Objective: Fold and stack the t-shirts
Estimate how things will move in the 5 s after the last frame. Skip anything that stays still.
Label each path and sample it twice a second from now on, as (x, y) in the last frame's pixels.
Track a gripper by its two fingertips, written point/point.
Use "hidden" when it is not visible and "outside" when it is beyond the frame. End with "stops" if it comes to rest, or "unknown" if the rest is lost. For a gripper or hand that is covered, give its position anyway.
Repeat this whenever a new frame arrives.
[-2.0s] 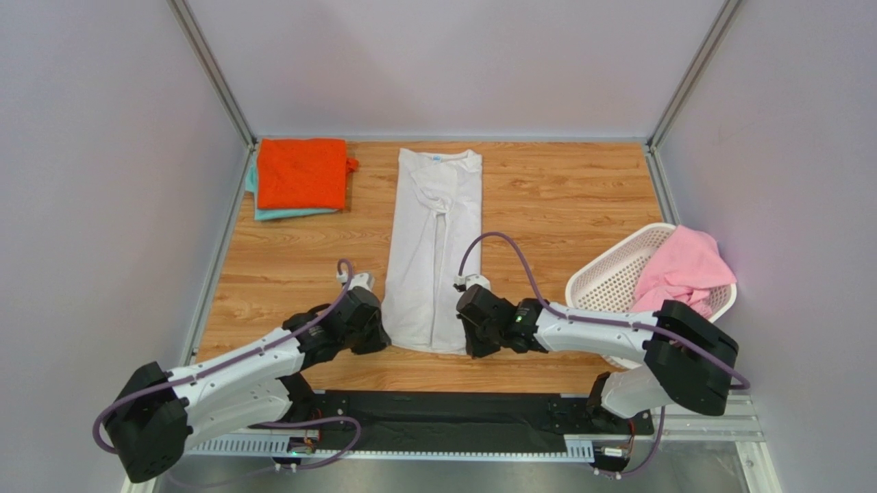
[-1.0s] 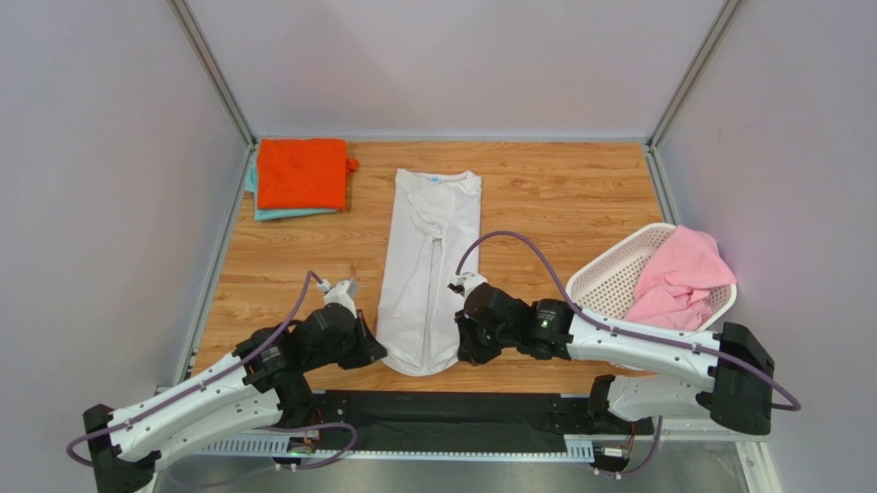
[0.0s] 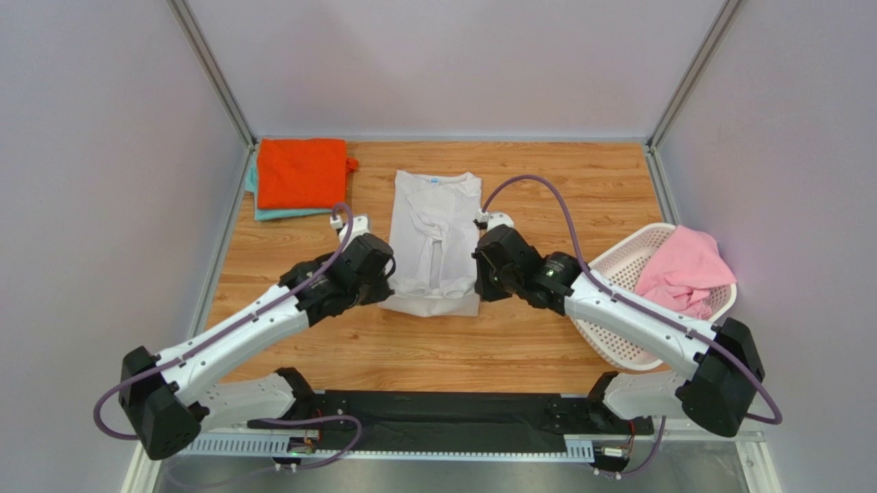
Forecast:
white t-shirt: (433, 246) (433, 243) (433, 241) (433, 240) (433, 240) (433, 240) (433, 240) (433, 240) (442, 227) stops
robot's left gripper: (387, 286)/(387, 286) (395, 254)/(395, 254) (399, 245)/(399, 245) (400, 245)/(400, 245) (389, 246)/(422, 238) (382, 253)/(416, 244) (373, 263)/(407, 252) (345, 305)/(377, 288) (354, 305)/(385, 289) (383, 270)/(412, 256) (407, 271)/(432, 261)
robot's right gripper: (478, 288)/(478, 288) (476, 258)/(476, 258) (473, 245)/(473, 245) (471, 244)/(472, 244) (459, 242)/(487, 244) (440, 249)/(474, 247) (421, 262)/(453, 260) (398, 254)/(428, 251) (411, 223)/(443, 223) (414, 221)/(447, 220) (405, 221)/(435, 222)

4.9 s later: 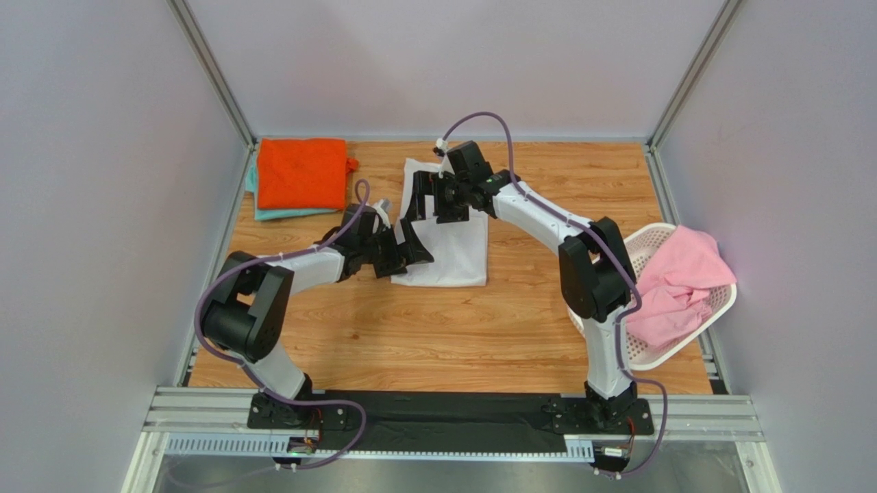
white t-shirt: (443, 226) (443, 226) (443, 226) (441, 228) (441, 228) (441, 229) (441, 229) (441, 230) (440, 242) (437, 275) (437, 292)
robot's left gripper: (408, 270)/(433, 259) (406, 273)/(431, 264) (406, 274)/(431, 265) (402, 271)/(428, 262) (364, 265)/(397, 257) (360, 296)/(393, 286) (373, 287)/(397, 278) (389, 284)/(400, 280) (397, 293)/(397, 293) (384, 316)/(384, 316) (375, 303)/(375, 303)
robot's right gripper: (406, 220)/(436, 221) (391, 230)/(417, 236) (394, 210)/(420, 217) (413, 186)/(440, 191) (481, 221)/(517, 225) (474, 271)/(505, 277) (472, 282)/(489, 287) (476, 286)/(484, 288) (479, 294)/(479, 294) (480, 334)/(480, 334) (481, 334)/(481, 334)

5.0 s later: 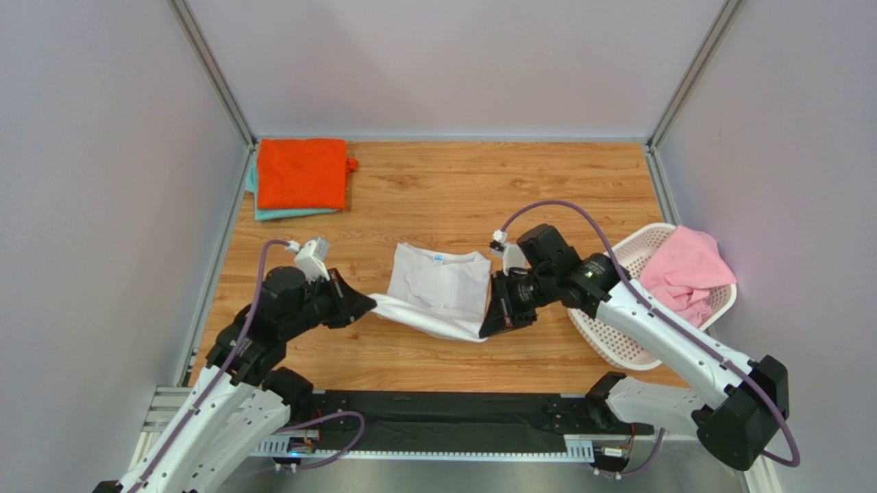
white t-shirt: (437, 293) (434, 292) (435, 286) (437, 280) (441, 268) (444, 260) (444, 260) (444, 259) (445, 261) (448, 280) (449, 300)
robot's left gripper: (374, 301)/(374, 301) (374, 286)/(374, 286) (382, 260)/(382, 260) (391, 244)/(391, 244) (404, 228)/(404, 228) (399, 215)/(430, 206) (401, 238)/(431, 234) (416, 226)/(444, 223) (421, 223)/(449, 220) (408, 264)/(437, 261) (399, 272)/(431, 272)
robot's right gripper: (481, 334)/(481, 334) (480, 319)/(480, 319) (481, 295)/(481, 295) (487, 274)/(487, 274) (492, 254)/(492, 254) (486, 229)/(506, 237) (474, 250)/(501, 255) (481, 251)/(505, 257) (494, 247)/(497, 249) (486, 258)/(488, 259) (475, 258)/(505, 263)

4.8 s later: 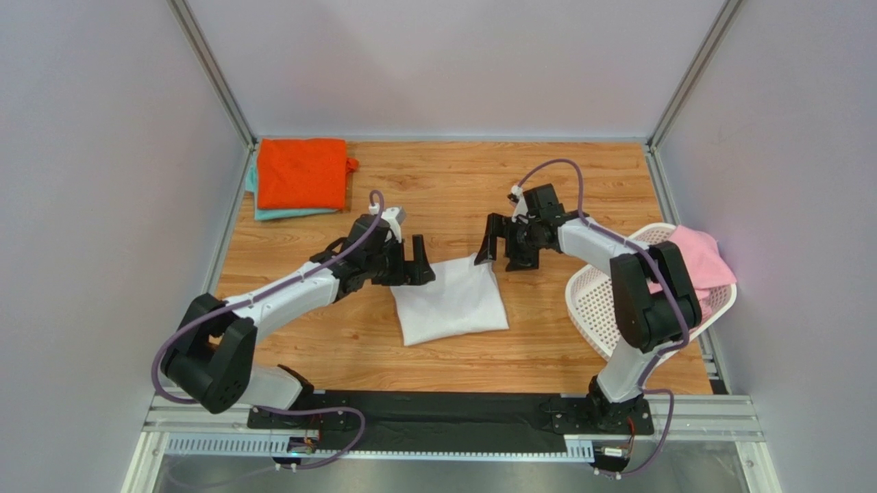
robot's left gripper: (403, 277)/(434, 277) (392, 277)/(425, 275) (379, 278)/(411, 274) (392, 278)/(404, 276) (404, 277)/(404, 277) (415, 265)/(415, 265) (412, 265)/(412, 265) (392, 268)/(418, 266) (398, 255)/(431, 253) (408, 276)/(439, 273) (407, 269)/(439, 266)
robot's right gripper: (476, 261)/(505, 268) (453, 291)/(483, 291) (461, 304)/(493, 306) (473, 260)/(499, 261) (481, 265)/(483, 265) (494, 262)/(494, 262) (501, 272)/(503, 272) (499, 265)/(505, 266) (478, 253)/(490, 255) (477, 272)/(489, 276) (468, 256)/(499, 265)

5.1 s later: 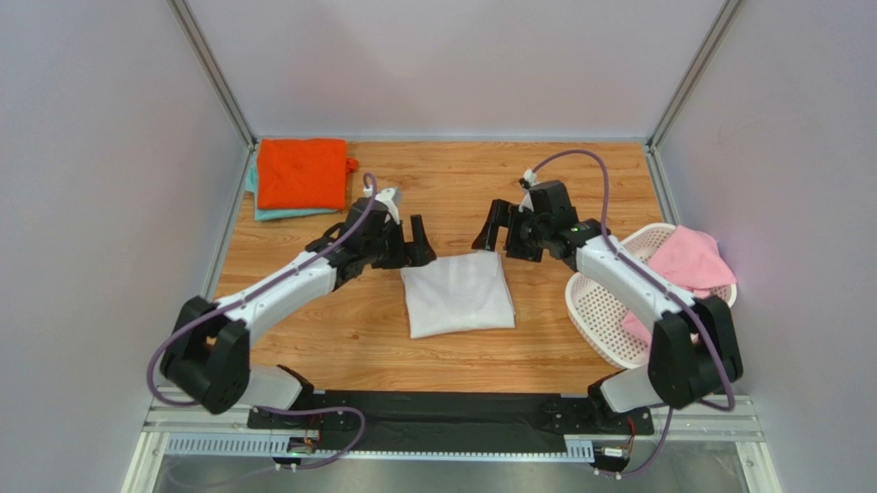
white t-shirt: (458, 294) (458, 294) (458, 294) (462, 293) (450, 284) (410, 244) (362, 188) (336, 161) (323, 144) (316, 150) (303, 160)
robot's left gripper: (403, 259)/(435, 256) (378, 289)/(410, 283) (386, 304)/(419, 294) (413, 299)/(433, 295) (421, 286)/(421, 286) (386, 224)/(386, 224) (339, 164)/(339, 164) (317, 139)/(317, 139) (310, 120)/(310, 120) (304, 124)/(304, 124) (281, 138)/(281, 138)
robot's right gripper: (474, 245)/(506, 253) (533, 242)/(569, 253) (539, 260)/(576, 271) (542, 266)/(580, 276) (545, 265)/(584, 276) (547, 269)/(587, 279) (546, 272)/(587, 280) stops

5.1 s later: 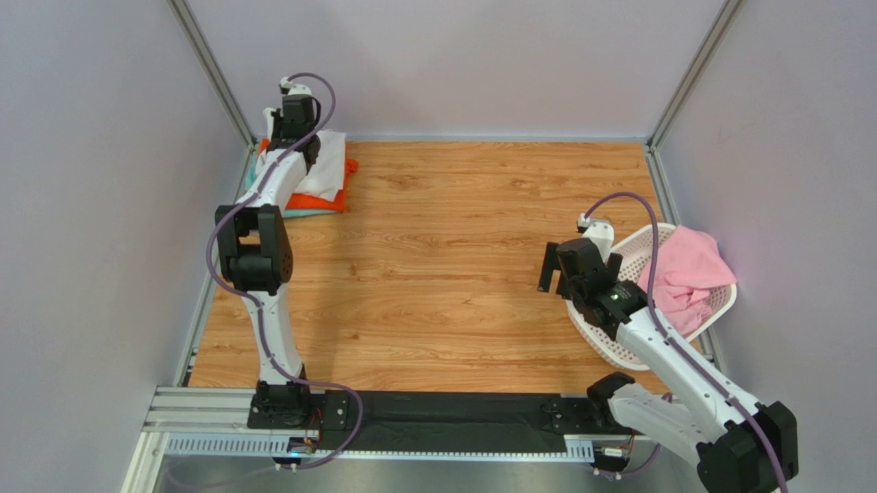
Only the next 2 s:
robot's left gripper: (277, 143)/(277, 143) (256, 155)/(291, 154) (268, 146)/(305, 138) (304, 185)/(343, 177) (309, 263)/(343, 252)
robot's right gripper: (549, 276)/(591, 283) (546, 272)/(588, 279) (541, 272)/(582, 278) (531, 268)/(571, 274) (521, 272)/(560, 276)

